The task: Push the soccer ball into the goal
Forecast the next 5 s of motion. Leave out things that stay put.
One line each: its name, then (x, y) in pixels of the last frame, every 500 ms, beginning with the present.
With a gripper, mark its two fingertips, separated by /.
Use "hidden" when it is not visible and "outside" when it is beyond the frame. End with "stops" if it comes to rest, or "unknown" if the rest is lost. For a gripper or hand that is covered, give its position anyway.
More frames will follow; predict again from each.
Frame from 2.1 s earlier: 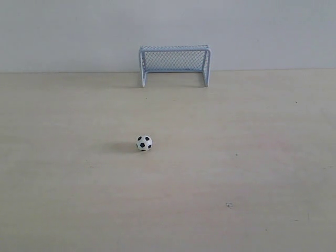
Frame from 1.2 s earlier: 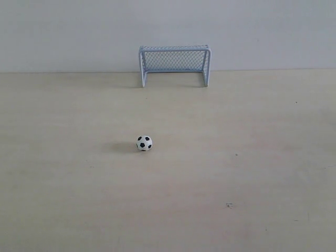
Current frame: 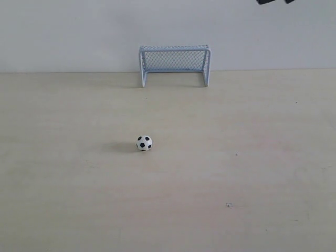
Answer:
black robot gripper: (259, 2)/(257, 0) (216, 36)/(213, 32) (183, 60)/(180, 55) (151, 83)/(147, 78) (139, 106)/(136, 101) (139, 127)/(135, 123) (131, 139)/(127, 134) (107, 140)/(102, 137) (111, 144)/(105, 141) (119, 146)/(111, 143) (127, 152)/(116, 151)

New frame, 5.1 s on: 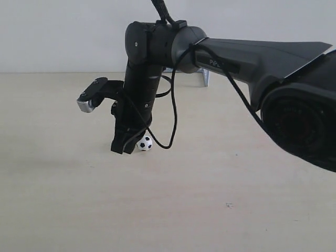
black robot gripper: (128, 153)/(117, 152) (131, 153)/(119, 153) (131, 154)/(120, 154) (134, 156)/(122, 157) (137, 157)/(125, 159) (132, 159)/(121, 160) (131, 157)/(120, 156) (136, 155)/(125, 155) (142, 151)/(130, 152) (152, 142)/(139, 149) (151, 148)/(140, 151)

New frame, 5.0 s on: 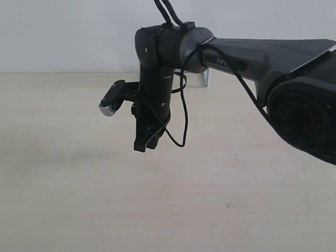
black and white soccer ball: hidden hidden hidden (170, 124) (168, 156) (163, 197) (160, 228) hidden hidden hidden hidden
black robot gripper: (151, 148)/(140, 151) (156, 131)/(145, 133) (175, 119)/(165, 117) (189, 104)/(181, 101) (198, 92)/(193, 90) (224, 73)/(219, 70) (256, 56)/(252, 52) (274, 55)/(270, 52) (296, 41)/(292, 37) (325, 42)/(322, 37) outside

